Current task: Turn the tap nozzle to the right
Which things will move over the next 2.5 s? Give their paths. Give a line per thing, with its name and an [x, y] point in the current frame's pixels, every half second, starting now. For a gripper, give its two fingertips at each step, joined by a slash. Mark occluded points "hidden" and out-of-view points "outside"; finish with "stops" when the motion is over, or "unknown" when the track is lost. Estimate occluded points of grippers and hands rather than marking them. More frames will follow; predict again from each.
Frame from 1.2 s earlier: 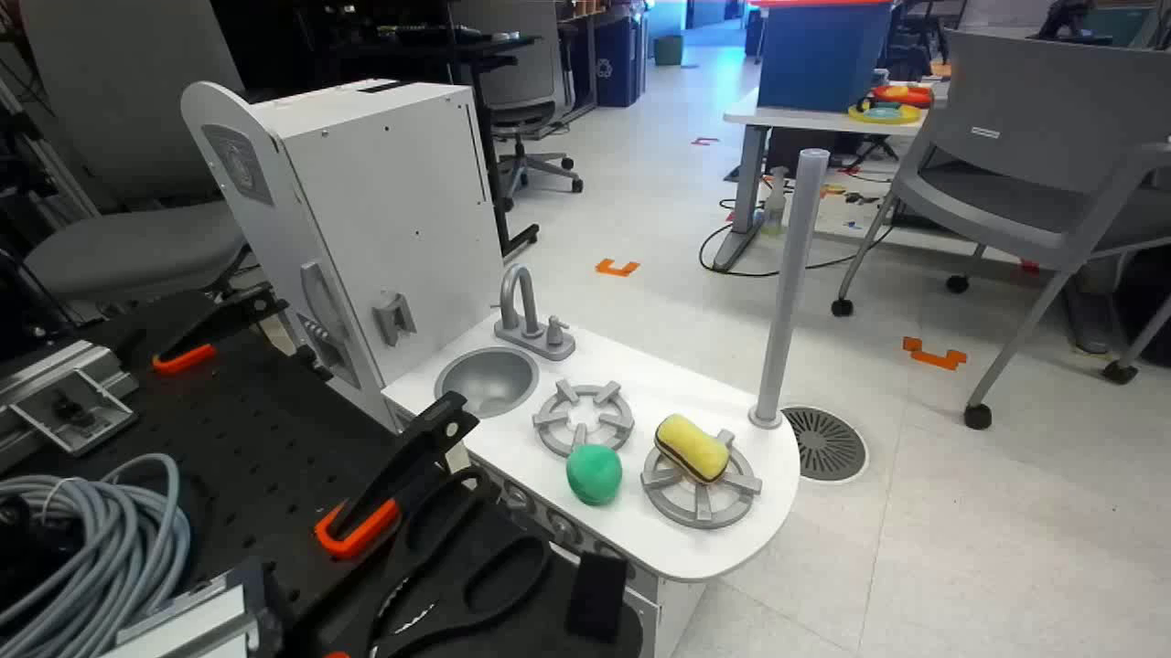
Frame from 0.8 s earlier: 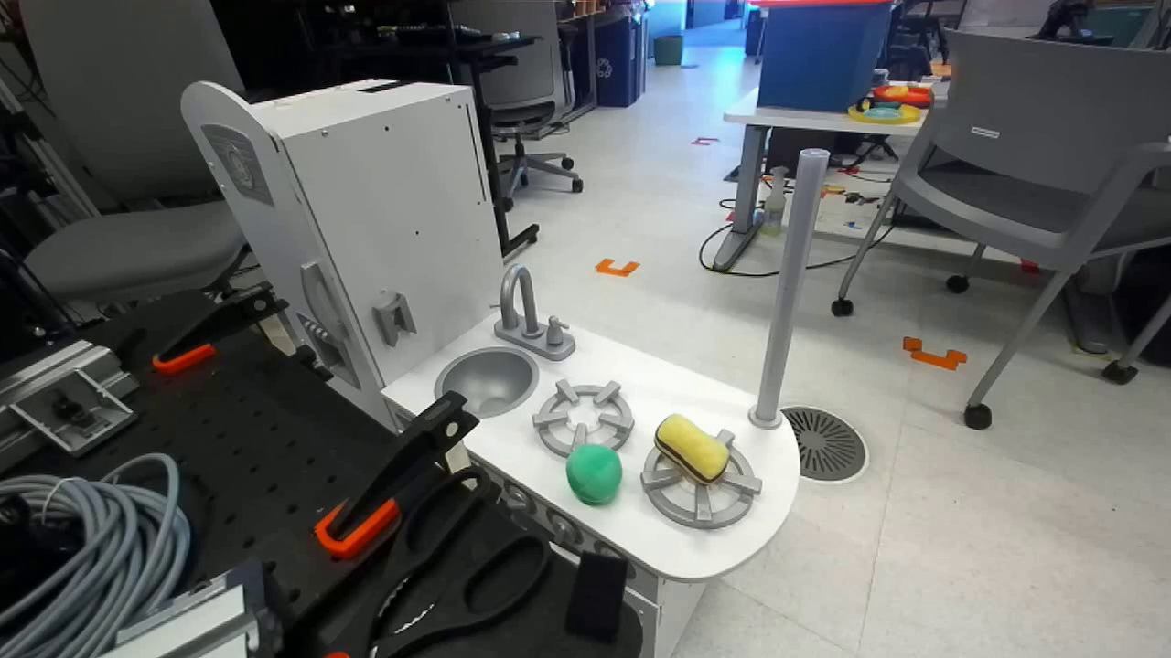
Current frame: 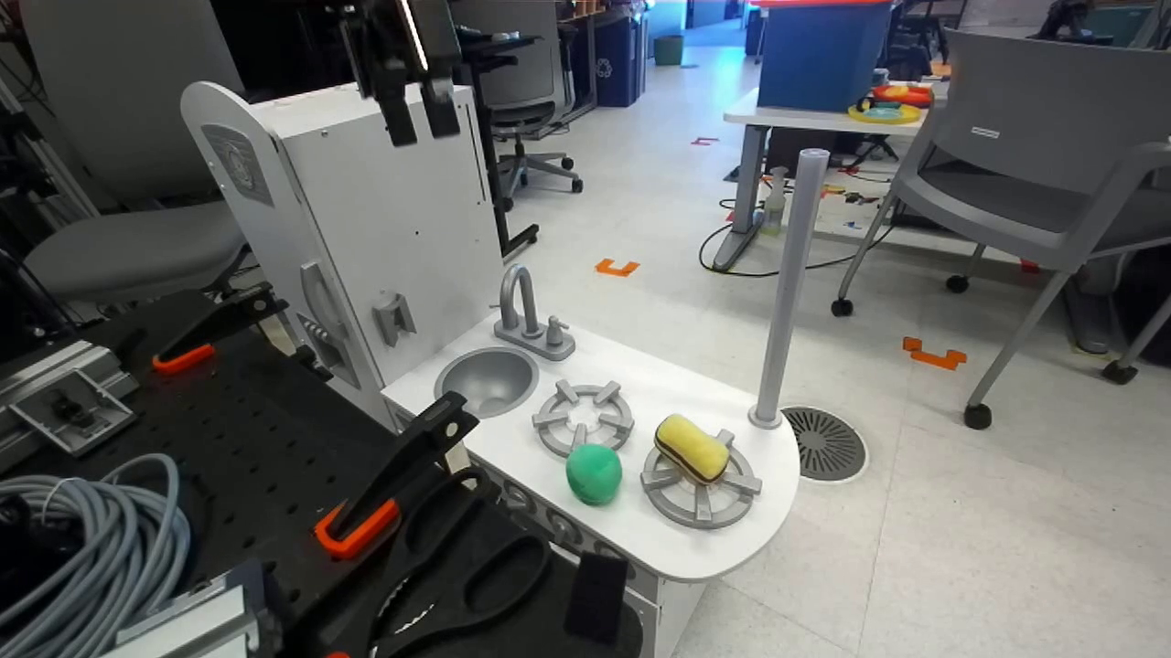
black robot gripper: [404, 143]/[446, 133] [432, 207]/[476, 206] [459, 271]/[505, 278] [484, 323]/[531, 338] [501, 319]/[547, 332] [548, 302]/[591, 317]

